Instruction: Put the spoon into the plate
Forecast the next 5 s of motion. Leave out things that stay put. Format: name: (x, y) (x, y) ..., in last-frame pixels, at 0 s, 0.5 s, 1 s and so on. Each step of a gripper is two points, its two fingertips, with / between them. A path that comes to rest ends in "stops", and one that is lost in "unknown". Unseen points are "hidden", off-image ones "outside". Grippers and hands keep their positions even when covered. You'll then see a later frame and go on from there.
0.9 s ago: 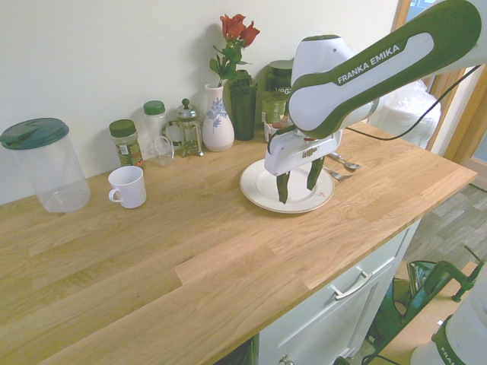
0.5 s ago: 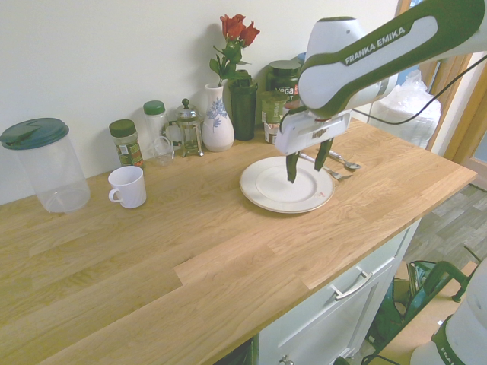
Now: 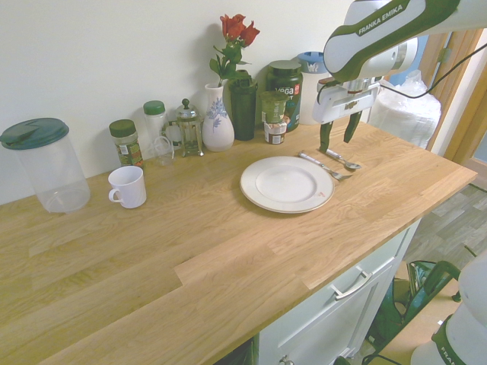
metal spoon: (341, 159) (341, 159) (341, 159) (340, 159) (338, 160) (335, 148) (328, 129) (303, 156) (301, 176) (298, 186) (294, 186)
robot gripper: (323, 153)/(346, 142) (326, 151)/(346, 143) (324, 157)/(341, 149) (325, 159)/(336, 154) (325, 158)/(332, 155) (324, 146)/(329, 143) (316, 127)/(321, 124) (288, 154)/(293, 151) (286, 175)/(290, 171) (283, 185)/(288, 181) (281, 184)/(288, 178)

